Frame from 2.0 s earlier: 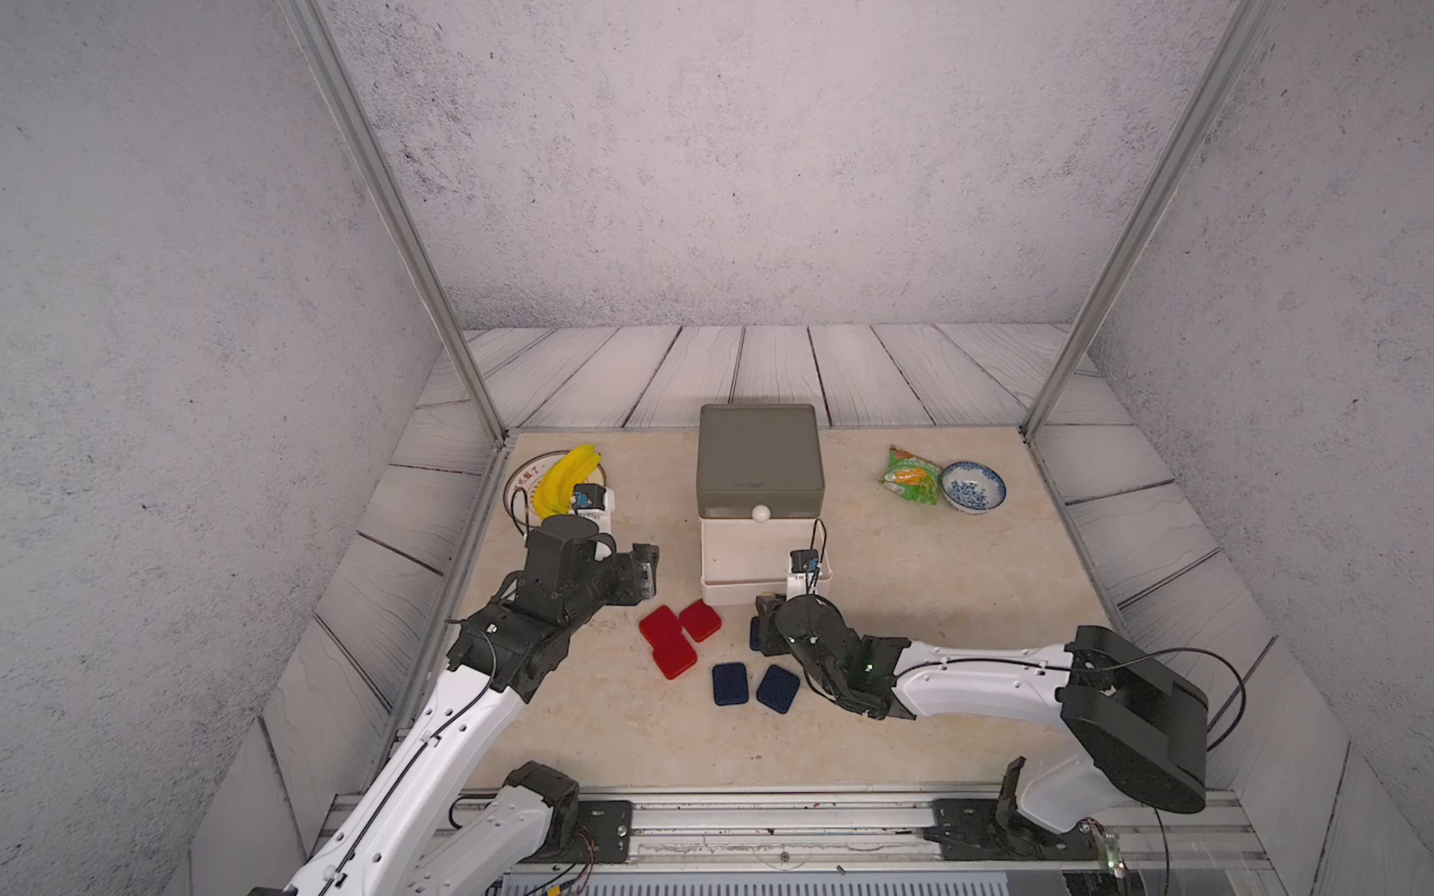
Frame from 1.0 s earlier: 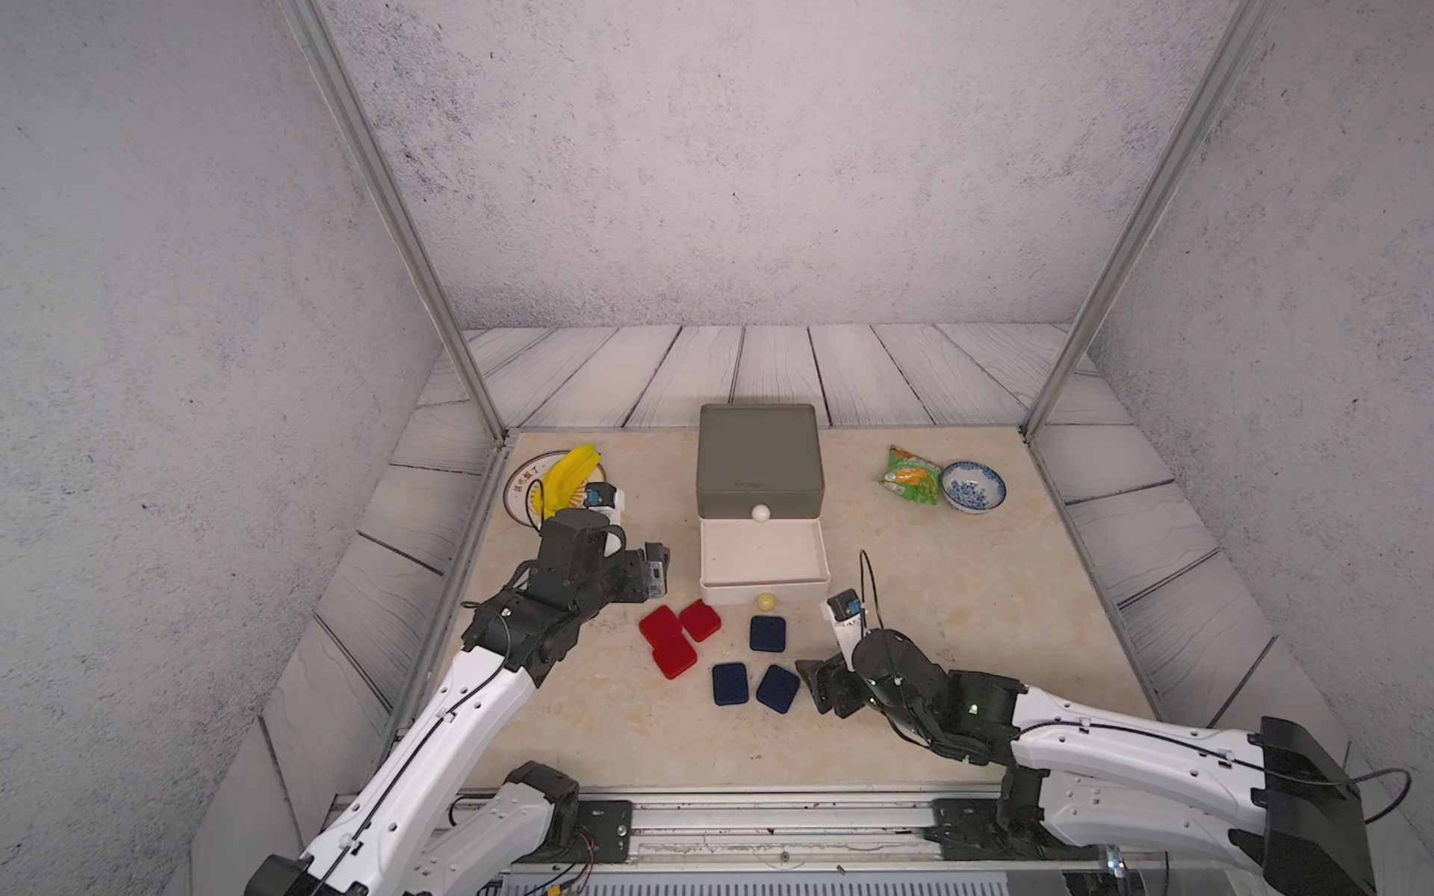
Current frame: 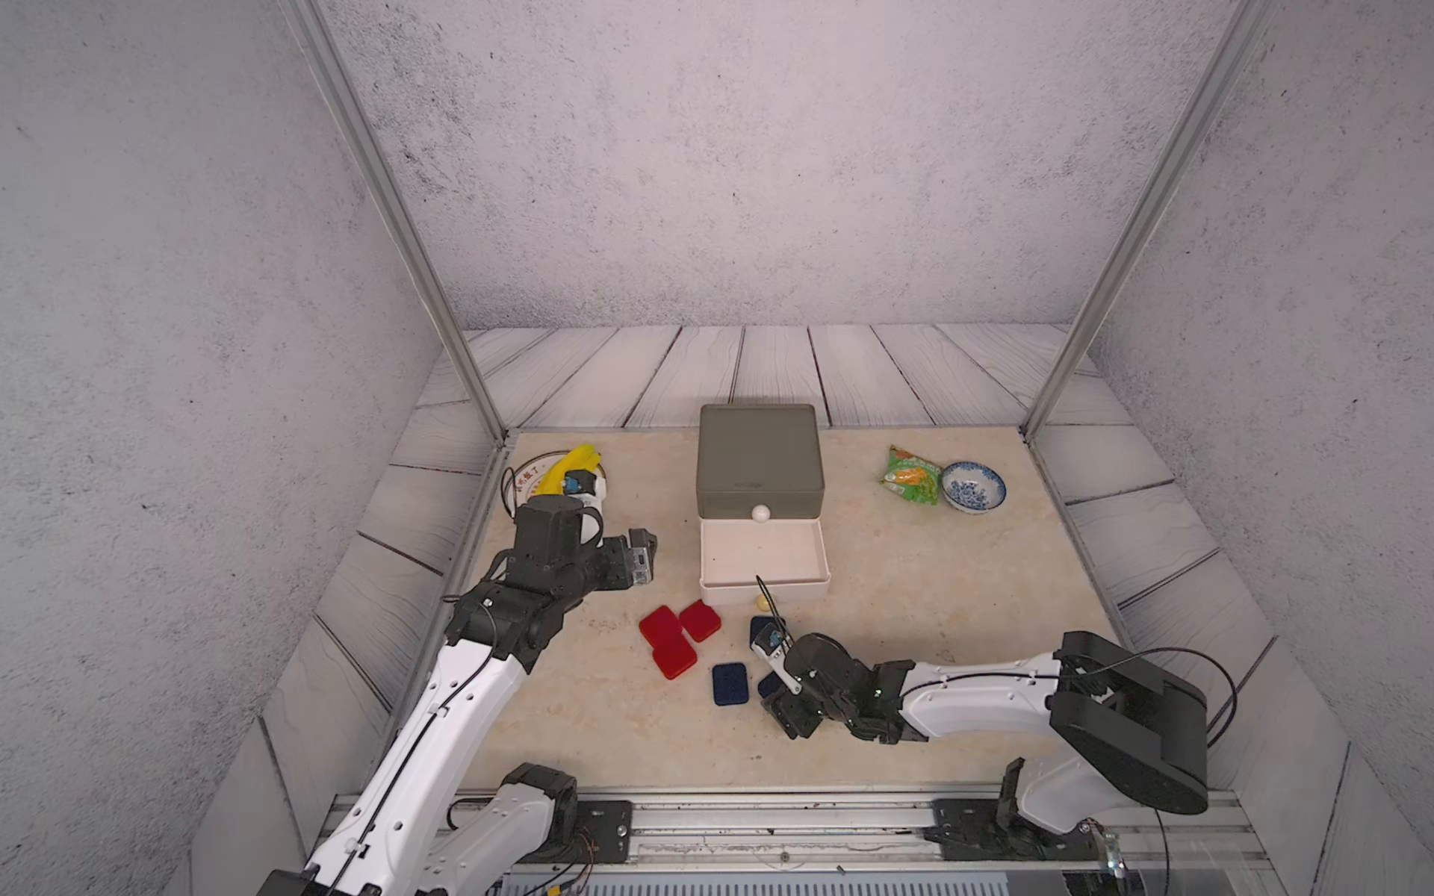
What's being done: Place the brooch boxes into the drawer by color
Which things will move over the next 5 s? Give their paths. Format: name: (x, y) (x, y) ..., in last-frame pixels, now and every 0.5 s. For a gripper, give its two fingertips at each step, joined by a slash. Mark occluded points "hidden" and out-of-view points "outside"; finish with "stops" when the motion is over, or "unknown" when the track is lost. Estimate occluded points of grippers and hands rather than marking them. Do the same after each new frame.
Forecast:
dark blue brooch box: (778, 688) (779, 669) (759, 603) (738, 556) (729, 558) stops
dark blue brooch box: (730, 683) (730, 683) (730, 683) (730, 683) (730, 683) (730, 683) (730, 683) (730, 683) (730, 683) (727, 681) (735, 607)
robot's left gripper: (598, 544)/(654, 541) (596, 547)/(653, 543) (580, 535)/(640, 527) (580, 536)/(639, 528) (580, 538)/(639, 530) (584, 542)/(642, 533) (580, 541)/(639, 534) (567, 540)/(625, 529) stops
robot's right gripper: (764, 706)/(792, 673) (772, 694)/(798, 667) (740, 615)/(769, 585) (728, 563)/(758, 543) (714, 570)/(743, 551) (711, 566)/(744, 546) (714, 565)/(753, 538) (732, 673)/(762, 631) (726, 699)/(755, 658) (714, 702)/(738, 665) (721, 691)/(740, 660)

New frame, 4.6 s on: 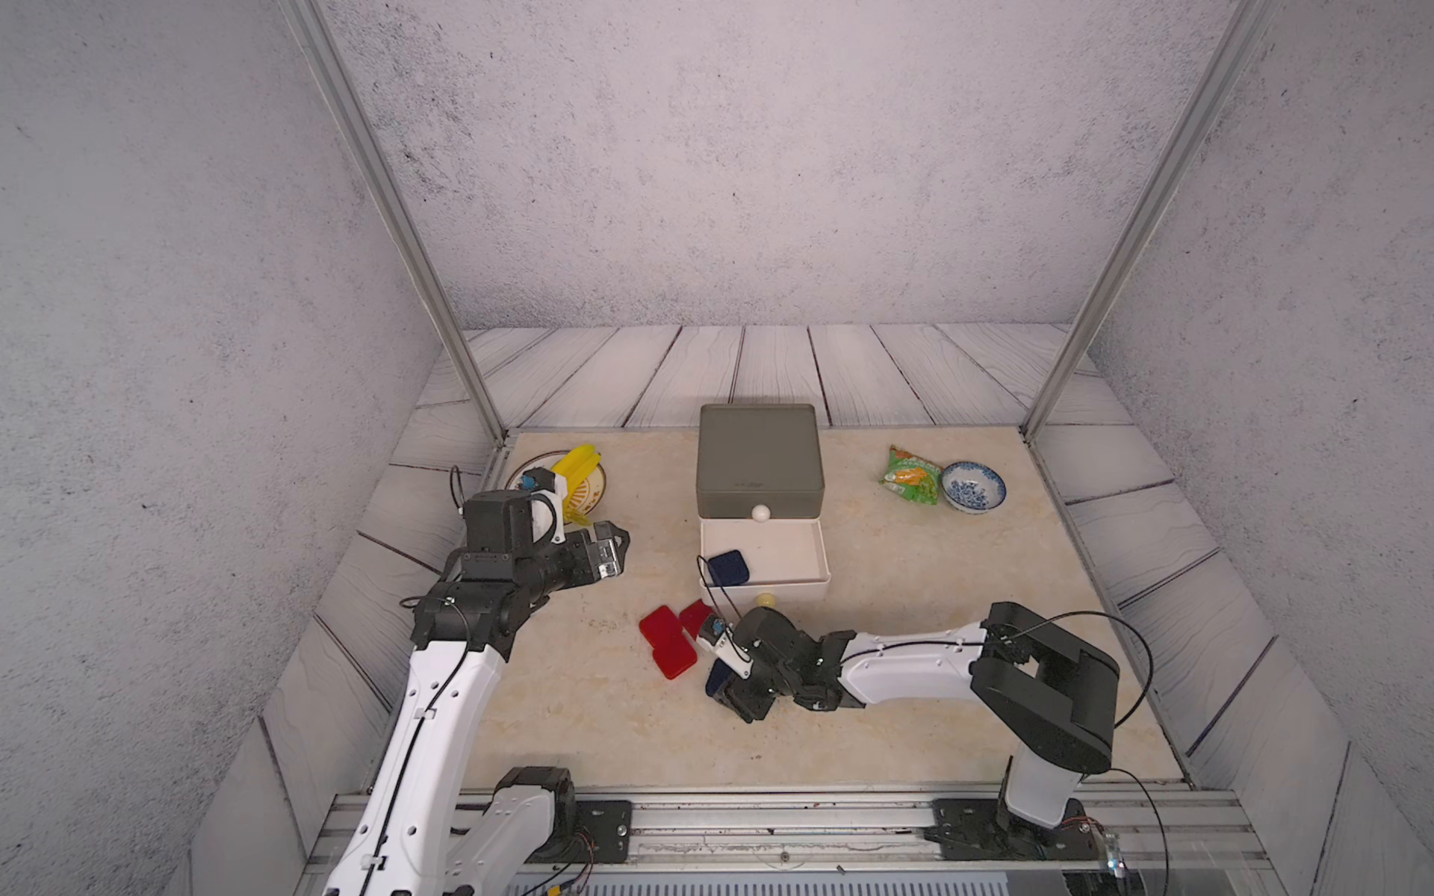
dark blue brooch box: (726, 681) (737, 589) (782, 551) (776, 555) stops
robot's right gripper: (716, 700)/(737, 667) (721, 675)/(742, 644) (768, 564)/(798, 547) (765, 563)/(795, 548) (757, 561)/(787, 547) (754, 560)/(790, 542) (763, 583)/(801, 560) (786, 650)/(824, 630) (760, 639)/(799, 623) (743, 631)/(784, 618) (746, 626)/(787, 617)

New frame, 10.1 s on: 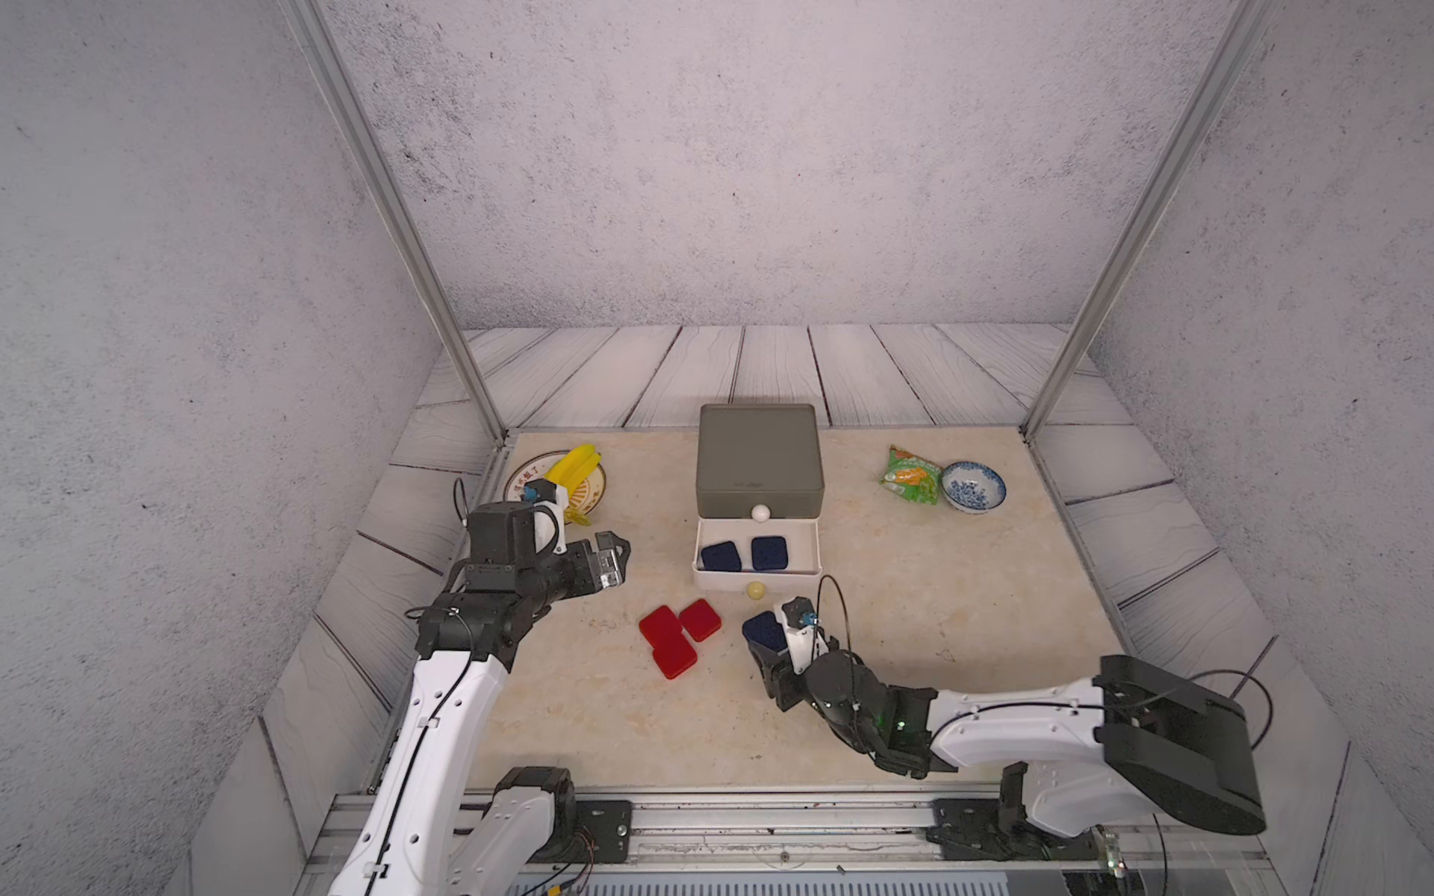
dark blue brooch box: (764, 634) (838, 553) (805, 557) (790, 560) (786, 557) (789, 556) (793, 556) (782, 542) (775, 540) (795, 535) (793, 558)
robot's right gripper: (752, 643)/(781, 626) (820, 561)/(855, 551) (784, 564)/(815, 553) (768, 550)/(798, 541) (761, 558)/(790, 549) (775, 568)/(805, 558) (776, 556)/(805, 547) (768, 543)/(797, 535) (760, 537)/(789, 529) (780, 538)/(810, 528) (778, 565)/(806, 553)

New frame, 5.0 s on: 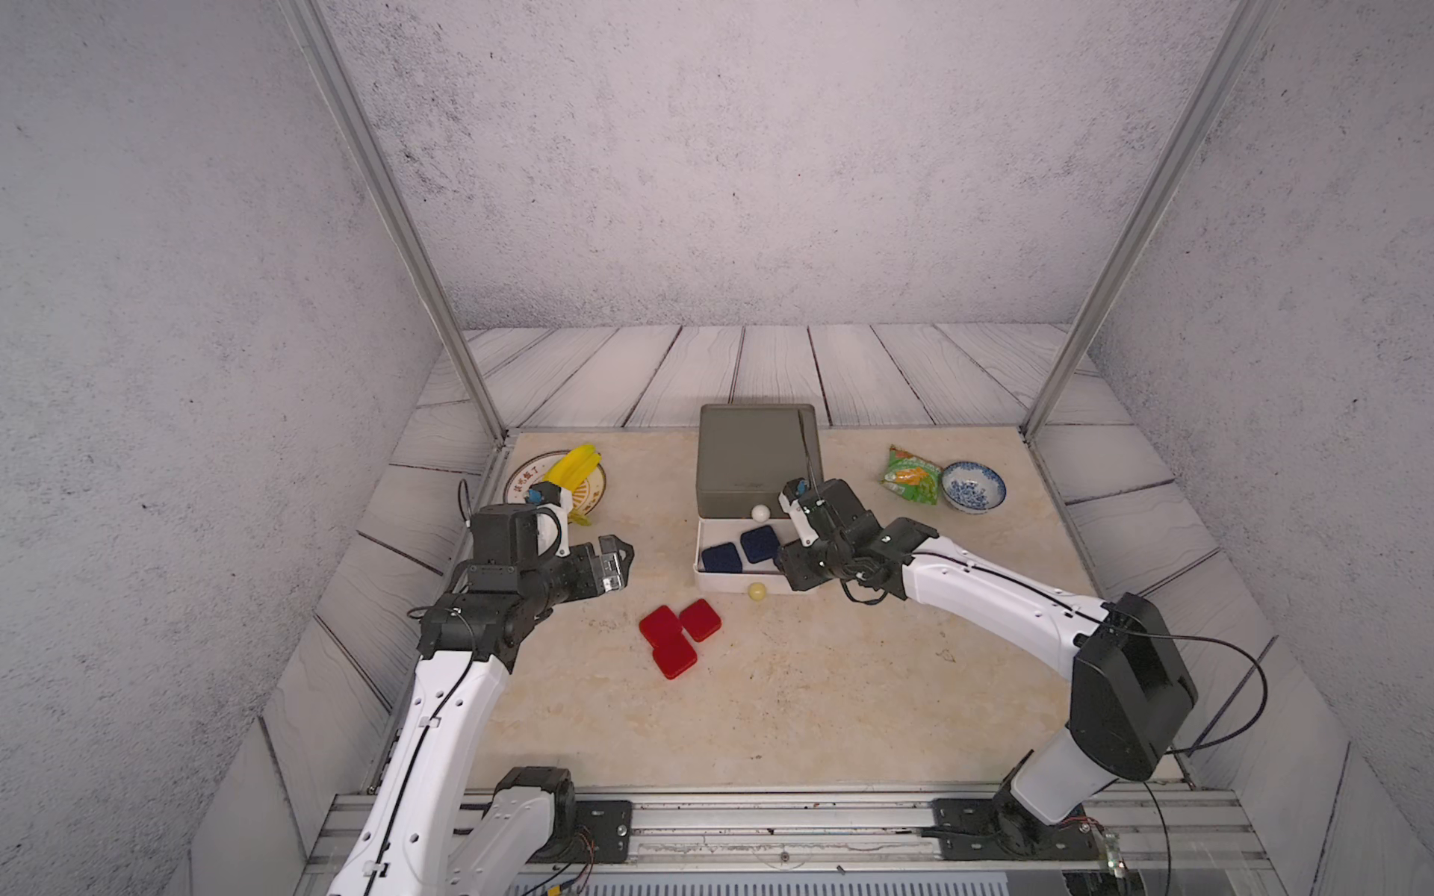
dark blue brooch box: (719, 558) (719, 558) (719, 558) (719, 558) (719, 558) (720, 555) (722, 538) (724, 520) (724, 504) (724, 511) hidden
dark blue brooch box: (793, 558) (786, 556) (777, 547) (778, 550) (780, 553) (780, 551) (780, 535) (780, 517) (782, 502) (782, 508) hidden
white drawer with yellow knob: (757, 549) (757, 549) (757, 549) (757, 549) (757, 549) (757, 547) (759, 534) (760, 520) stops
robot's right gripper: (778, 565)/(806, 553) (771, 563)/(799, 551) (762, 543)/(791, 532) (763, 547)/(797, 533) (781, 563)/(810, 552) (805, 599)/(806, 599) (785, 583)/(786, 583) (778, 545)/(780, 545) (770, 537)/(779, 538) (789, 551)/(798, 553) (787, 544)/(788, 545)

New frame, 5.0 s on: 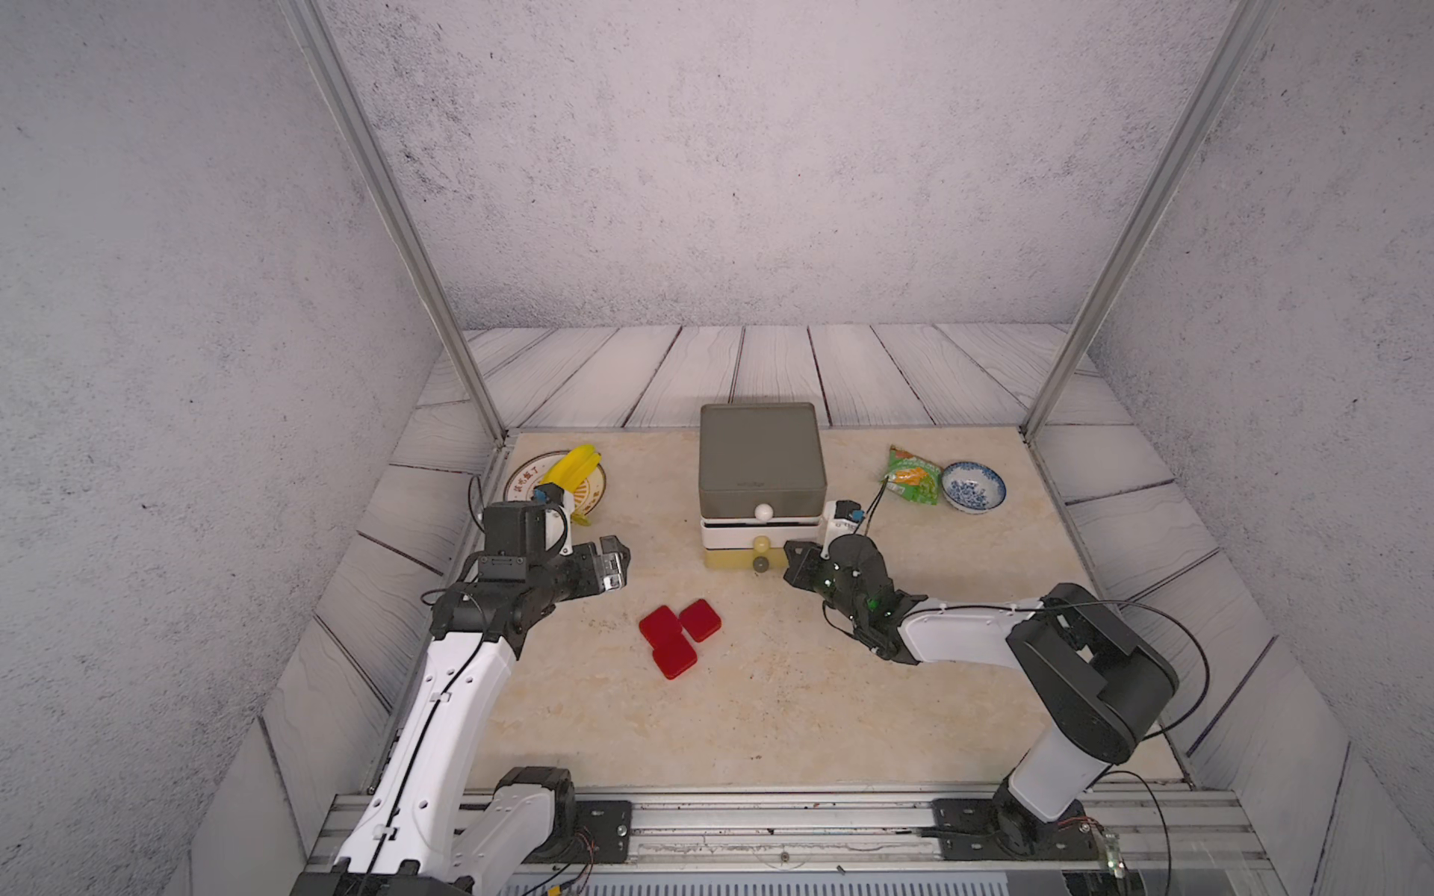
yellow drawer with gray knob: (762, 535) (762, 535) (762, 535) (762, 535) (762, 535) (762, 535) (762, 535) (762, 539) (764, 559) (766, 574) (764, 575)
robot's left gripper: (571, 565)/(628, 554) (567, 565)/(625, 553) (568, 566)/(625, 554) (566, 565)/(624, 552) (568, 565)/(626, 552) (570, 566)/(627, 554) (573, 567)/(630, 556) (572, 567)/(629, 556) (571, 567)/(628, 555) (569, 575)/(626, 560) (574, 600)/(629, 578)
robot's right gripper: (787, 544)/(788, 545) (786, 537)/(787, 537) (784, 567)/(802, 572) (781, 574)/(800, 582) (772, 563)/(788, 571) (760, 559)/(776, 568) (755, 560)/(769, 567) (756, 563)/(765, 568) (758, 599)/(767, 604) (761, 614)/(770, 618) (757, 618)/(769, 623)

